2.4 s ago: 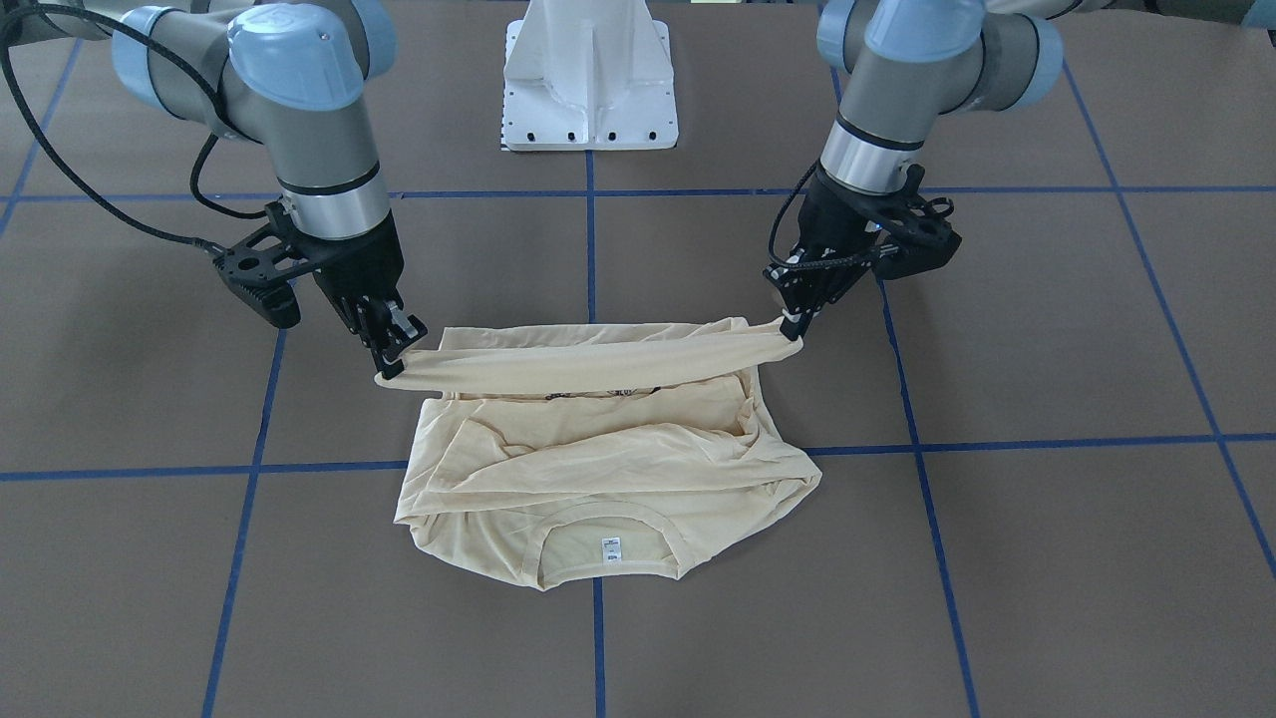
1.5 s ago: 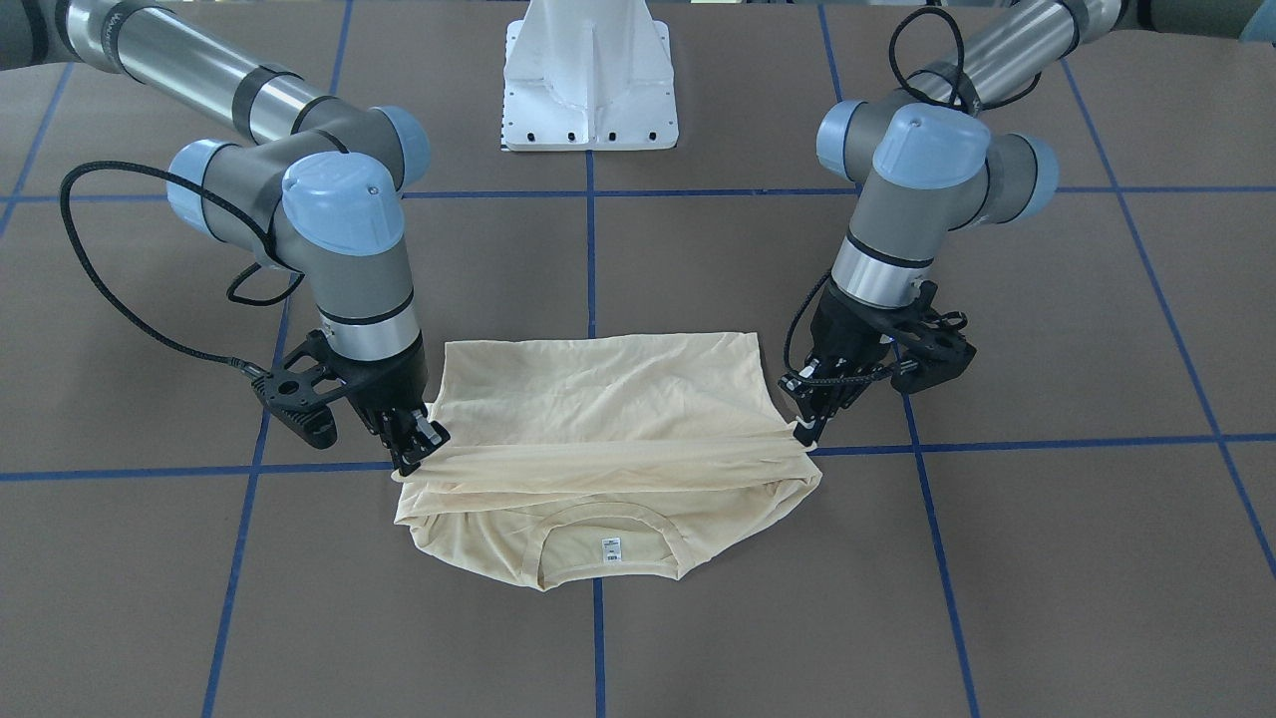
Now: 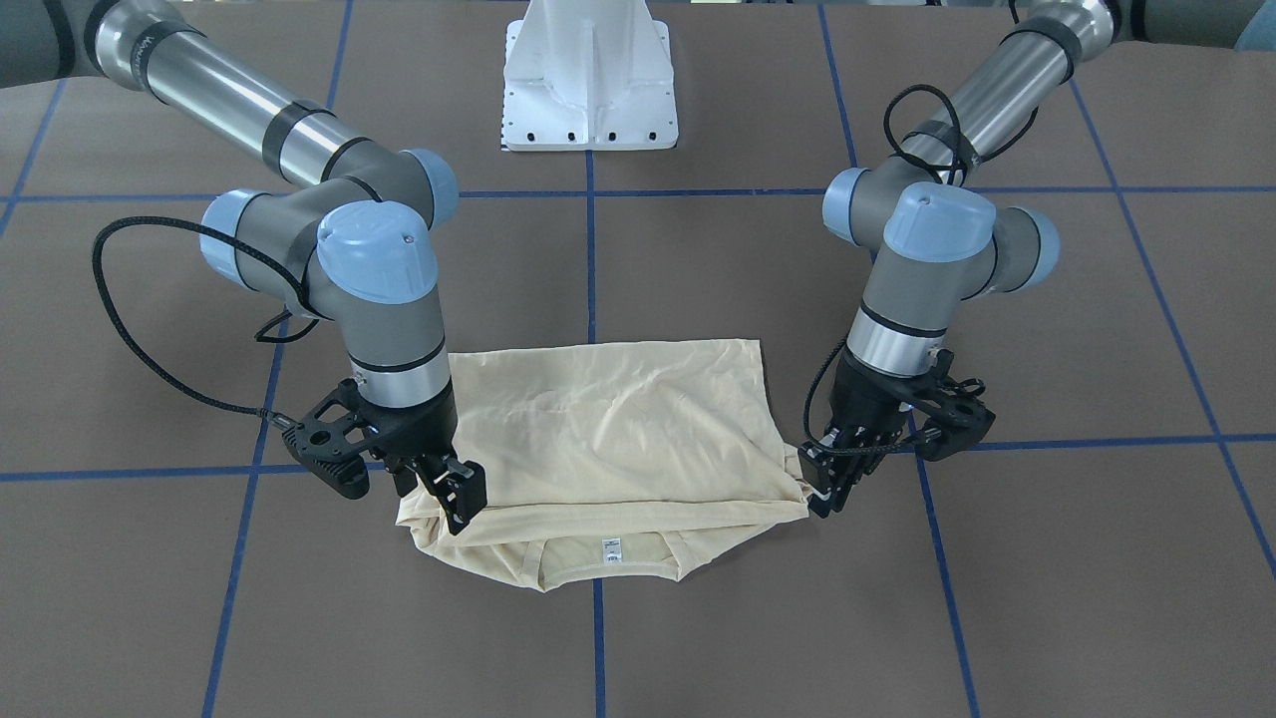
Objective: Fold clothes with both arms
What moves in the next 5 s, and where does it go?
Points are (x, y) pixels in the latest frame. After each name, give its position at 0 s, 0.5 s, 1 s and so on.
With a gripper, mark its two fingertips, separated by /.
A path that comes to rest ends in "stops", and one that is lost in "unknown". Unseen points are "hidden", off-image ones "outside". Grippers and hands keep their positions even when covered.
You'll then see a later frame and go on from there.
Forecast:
cream T-shirt: (604, 457) (604, 457) (604, 457) (604, 457) (604, 457) (604, 457) (604, 457) (604, 457) (604, 457) (586, 421) (558, 367)
robot's left gripper: (830, 508)/(817, 513) (821, 470)/(807, 474) (839, 430)/(822, 433) (844, 425)/(827, 429) (844, 427)/(826, 430) (846, 427)/(829, 431) (849, 428)/(832, 432) (851, 429)/(834, 432) (850, 429)/(833, 433) (843, 424)/(826, 428) (821, 400)/(804, 402)
robot's right gripper: (456, 525)/(410, 493) (443, 429)/(394, 394) (462, 372)/(417, 344) (467, 379)/(422, 352) (463, 390)/(430, 359) (470, 379)/(439, 347) (470, 376)/(440, 346) (469, 376)/(443, 351) (458, 366)/(457, 365) (436, 339)/(435, 339) (437, 224)/(436, 223)

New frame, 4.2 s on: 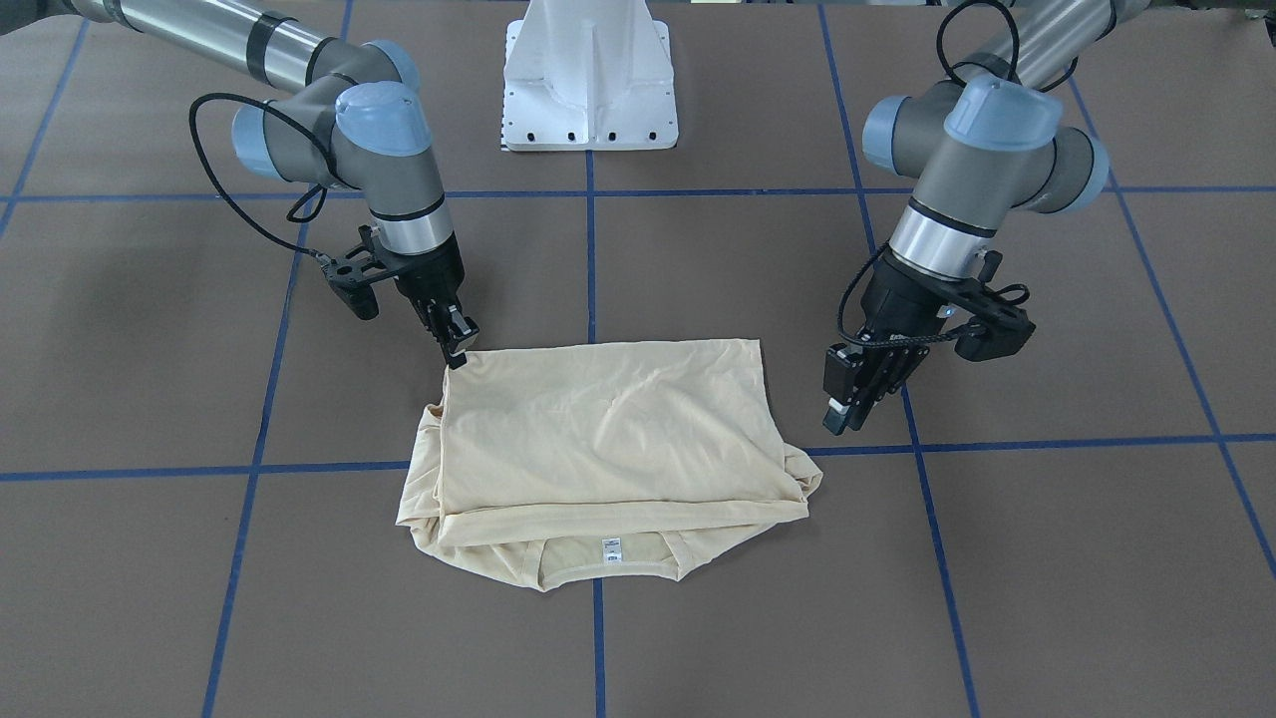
cream T-shirt: (604, 457) (577, 403) (549, 350) (522, 296) stops
robot's left gripper: (849, 428)/(832, 432) (838, 420)/(821, 423) (813, 390)/(796, 391) (796, 365)/(778, 366) (762, 333)/(744, 336) (724, 286)/(705, 291) (716, 278)/(697, 283) (721, 293)/(700, 295) (720, 297)/(696, 298) (715, 301)/(691, 303) (710, 303)/(688, 304)
robot's right gripper: (457, 365)/(456, 364) (422, 313)/(421, 313) (450, 180)/(449, 179) (477, 128)/(454, 115) (463, 178)/(420, 148) (406, 281)/(361, 246) (392, 325)/(345, 289) (389, 330)/(342, 293) (388, 338)/(341, 300) stops

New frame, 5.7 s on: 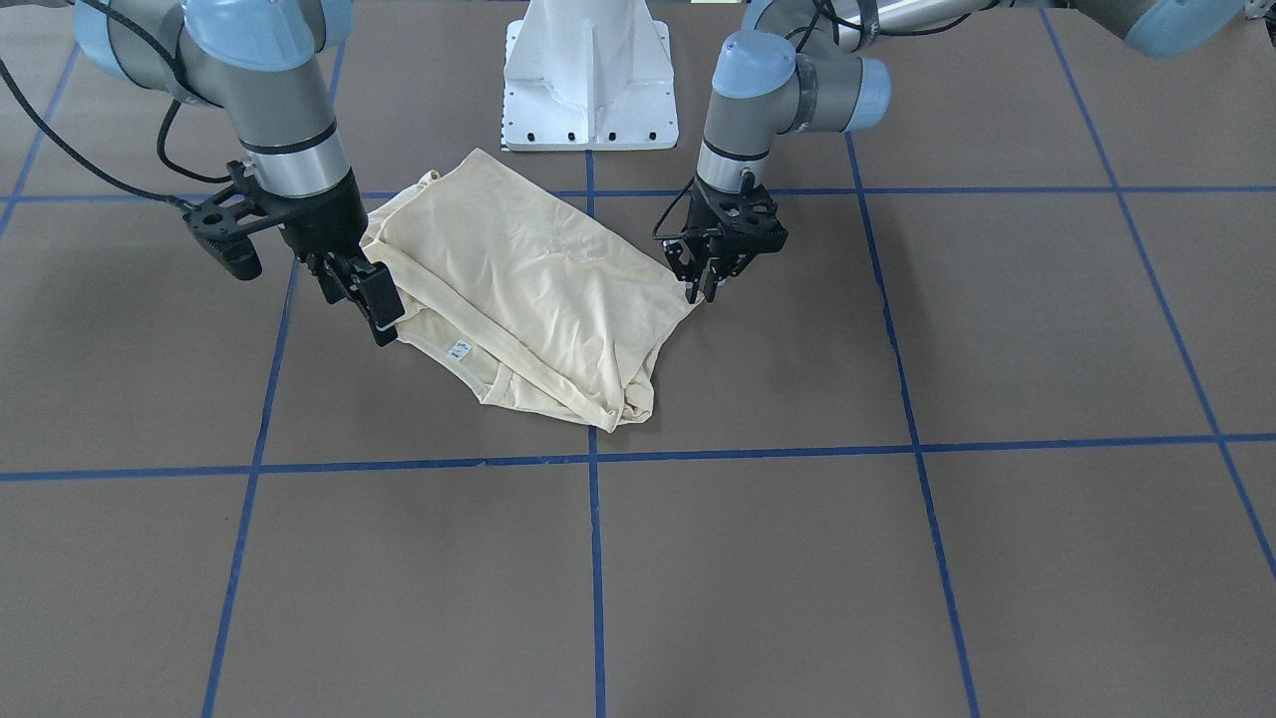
cream T-shirt: (520, 293) (540, 306) (560, 319) (580, 341) (599, 372) (612, 395) stops
robot's left gripper: (707, 302)/(690, 304) (697, 300)/(696, 300) (721, 339)/(720, 339) (732, 449)/(731, 449) (732, 542)/(730, 542) (764, 503)/(738, 502) (799, 386)/(773, 383) (811, 345)/(785, 341) (809, 341)/(782, 338) (803, 338)/(774, 334) (799, 336)/(771, 333)
robot's right gripper: (387, 342)/(341, 303) (389, 341)/(342, 303) (390, 339)/(344, 300) (392, 335)/(345, 297) (391, 335)/(345, 297) (407, 330)/(359, 294) (475, 299)/(422, 274) (520, 263)/(475, 238) (543, 235)/(509, 207) (544, 253)/(518, 224) (554, 251)/(531, 224)

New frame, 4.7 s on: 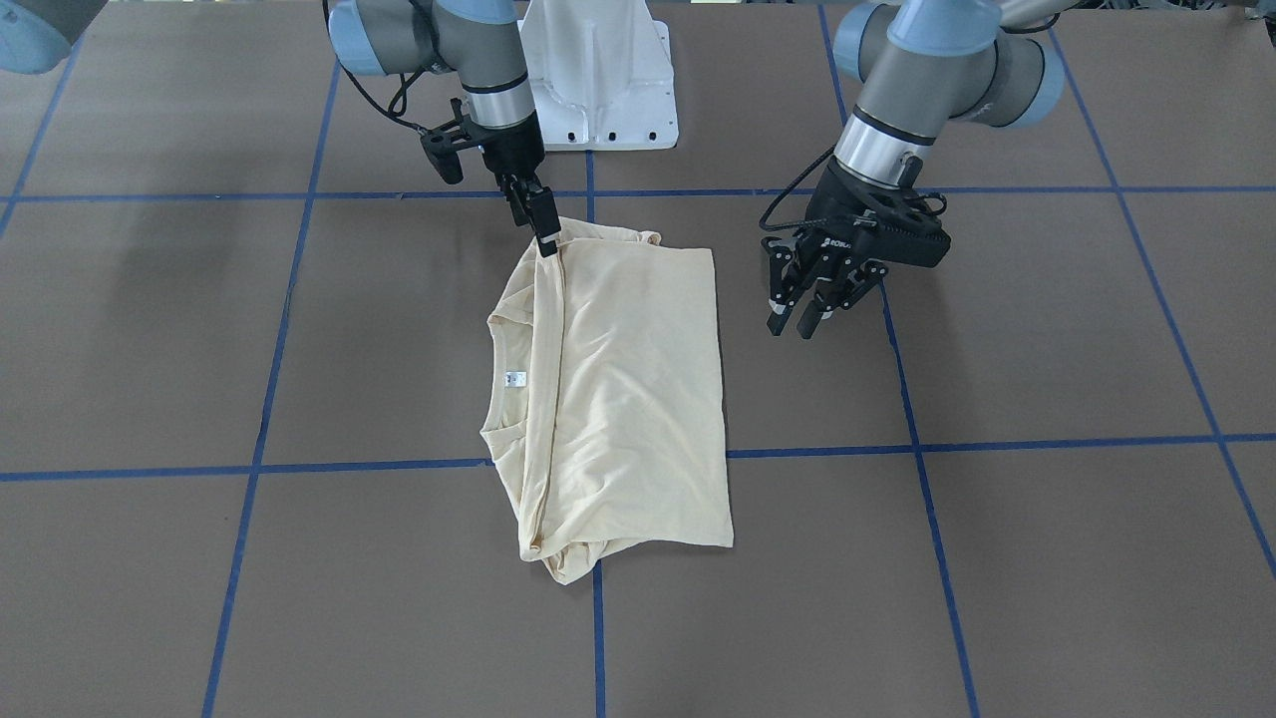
robot's left gripper: (801, 337)/(773, 334) (797, 335)/(769, 332) (796, 335)/(768, 332) (795, 335)/(767, 332) (789, 332)/(762, 329) (733, 286)/(711, 287) (702, 229)/(684, 235) (699, 221)/(683, 229) (706, 237)/(690, 245) (704, 249)/(689, 258) (698, 251)/(684, 260)
robot's right gripper: (549, 255)/(525, 226) (555, 252)/(533, 226) (551, 252)/(536, 236) (545, 246)/(544, 245) (546, 242)/(546, 242) (536, 234)/(535, 234) stops

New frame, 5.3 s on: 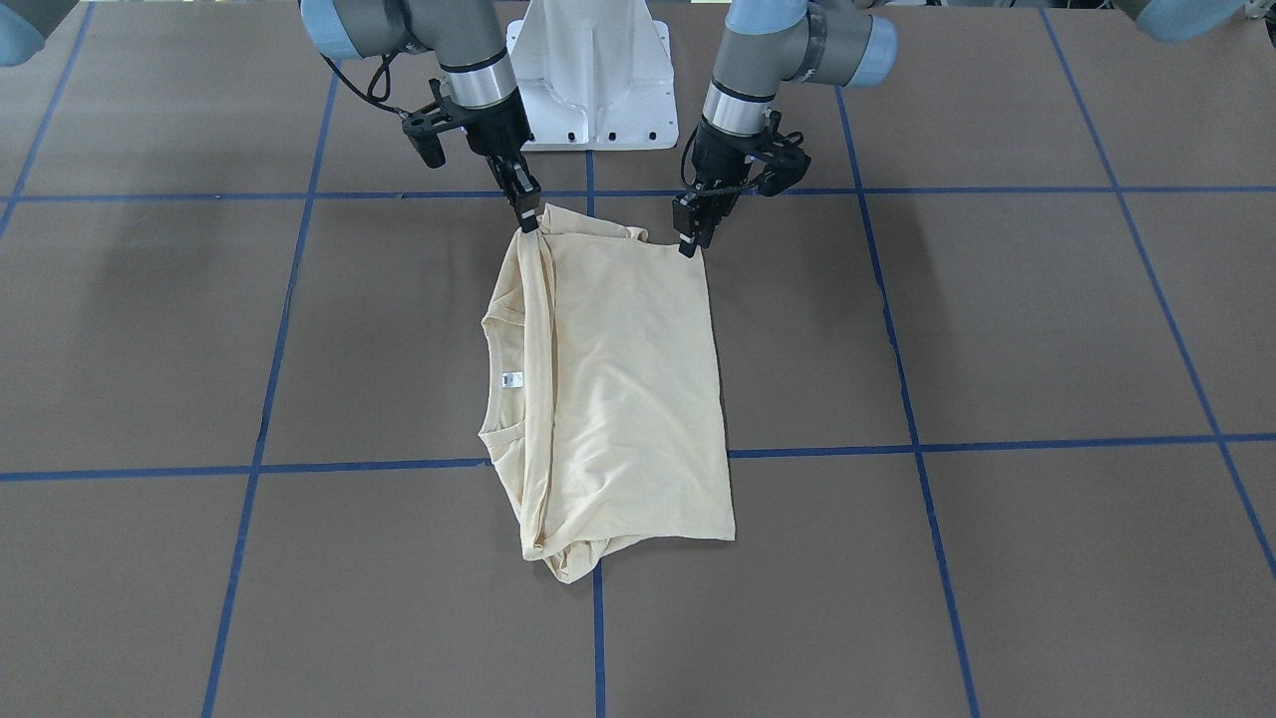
cream T-shirt: (610, 389) (610, 389) (610, 389) (609, 386) (606, 374) (602, 361) (605, 365) (607, 378) (608, 404) stops
robot's left gripper: (700, 250)/(685, 258) (702, 248)/(686, 257) (703, 250)/(687, 259) (695, 251)/(687, 255) (691, 246)/(690, 246) (673, 196)/(672, 196) (688, 203)/(688, 203) (712, 272)/(712, 272) (721, 336)/(721, 337) (737, 422)/(734, 425) (793, 492)/(774, 508)
robot's right gripper: (531, 230)/(530, 230) (531, 229)/(531, 229) (532, 229)/(532, 229) (533, 228)/(533, 228) (531, 228)/(531, 227) (515, 204)/(515, 204) (502, 201)/(501, 201) (500, 285)/(500, 285) (509, 353)/(509, 353) (515, 441)/(514, 439) (526, 560)/(487, 508)

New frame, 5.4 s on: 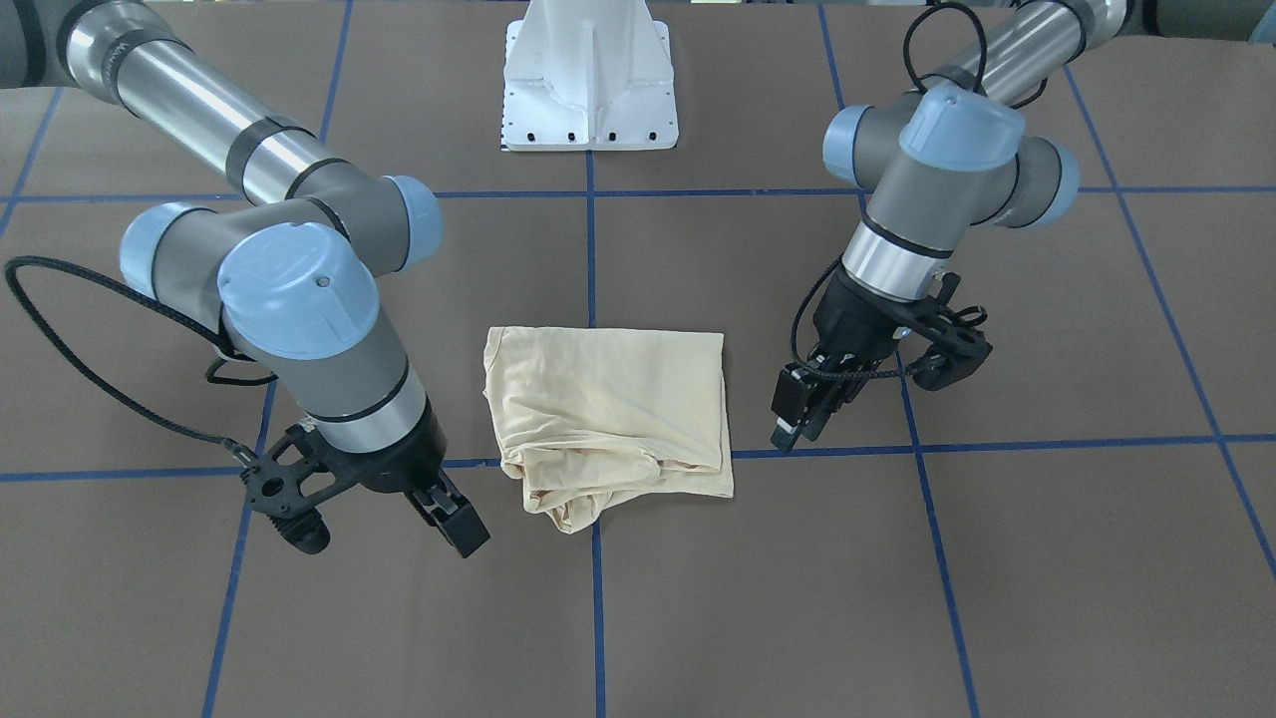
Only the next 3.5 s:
robot's left gripper: (804, 440)/(780, 450) (913, 325)/(867, 318) (1167, 306)/(1079, 283) outside outside outside stops
robot's right gripper: (472, 548)/(420, 491) (249, 482)/(168, 455) outside outside outside outside outside outside

